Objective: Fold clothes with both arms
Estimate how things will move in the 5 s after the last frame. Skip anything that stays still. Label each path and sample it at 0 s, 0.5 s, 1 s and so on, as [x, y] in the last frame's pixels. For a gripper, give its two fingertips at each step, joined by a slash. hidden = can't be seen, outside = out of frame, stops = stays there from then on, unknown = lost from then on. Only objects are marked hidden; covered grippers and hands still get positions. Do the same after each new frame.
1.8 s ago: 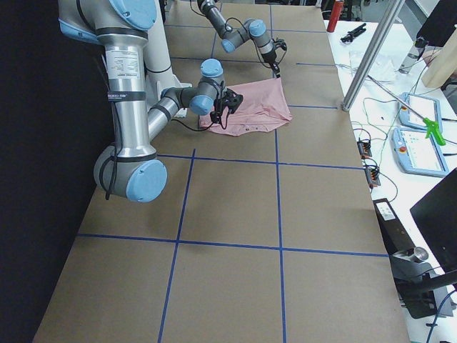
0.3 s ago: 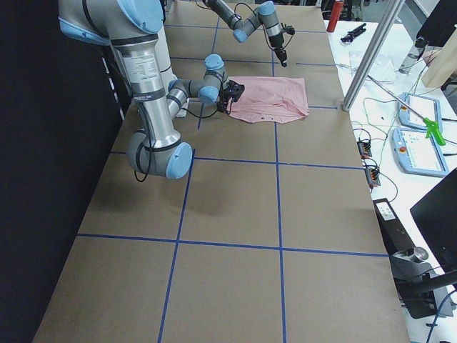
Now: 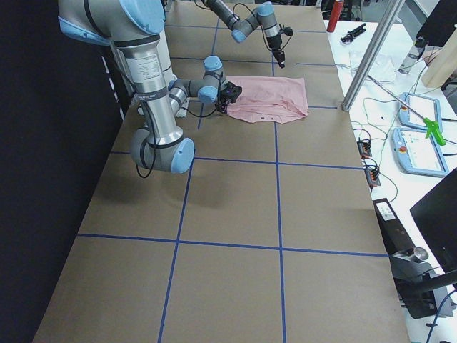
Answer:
pink garment: [268, 99] [268, 99] [268, 99] [268, 99] [266, 99] [262, 101] [259, 103] stops
robot's left gripper: [281, 68]/[283, 69] [281, 68]/[283, 70] [280, 68]/[282, 70] [280, 68]/[282, 69] [274, 69]/[277, 70] [243, 71]/[245, 73] [219, 77]/[223, 80] [212, 81]/[215, 83] [210, 82]/[212, 84] [209, 83]/[210, 84] [208, 82]/[209, 82]
robot's right gripper: [233, 103]/[225, 113] [231, 105]/[224, 113] [230, 107]/[225, 113] [227, 110]/[227, 110] [225, 107]/[225, 108] [217, 107]/[217, 107] stops

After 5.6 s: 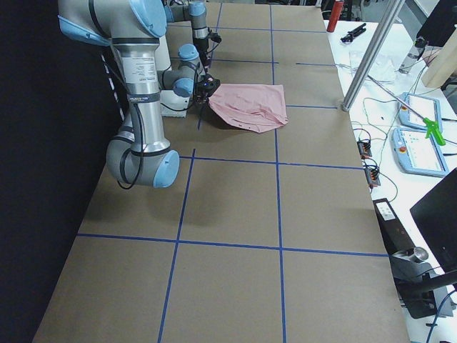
pink garment: [250, 106] [253, 107] [255, 109] [257, 110] [259, 109] stops
robot's left gripper: [206, 68]/[206, 68] [234, 62]/[234, 62] [256, 65]/[256, 65] [262, 69]/[262, 69] [286, 75]/[287, 75] [287, 61]/[288, 64] [283, 26]/[282, 30] outside outside outside outside
robot's right gripper: [209, 98]/[209, 98] [235, 96]/[234, 96] [257, 99]/[257, 100] [266, 105]/[265, 106] [296, 118]/[292, 124] [312, 130]/[306, 144] [317, 171]/[318, 191] [304, 202]/[308, 227] [274, 215]/[280, 241] [268, 217]/[273, 242] [263, 214]/[269, 239]

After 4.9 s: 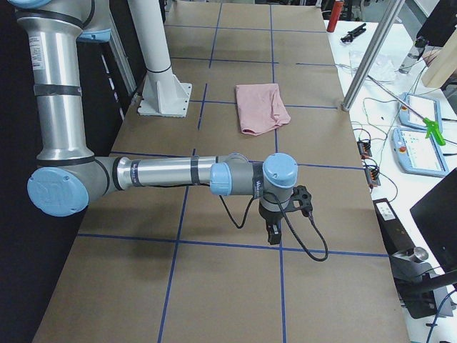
robot's right gripper: [266, 215]/[271, 240] [262, 213]/[268, 238] [261, 214]/[266, 239] [257, 217]/[261, 242] [256, 209]/[260, 233] [251, 207]/[254, 230] [249, 207]/[251, 231] [249, 203]/[252, 227] [249, 202]/[252, 226] stops

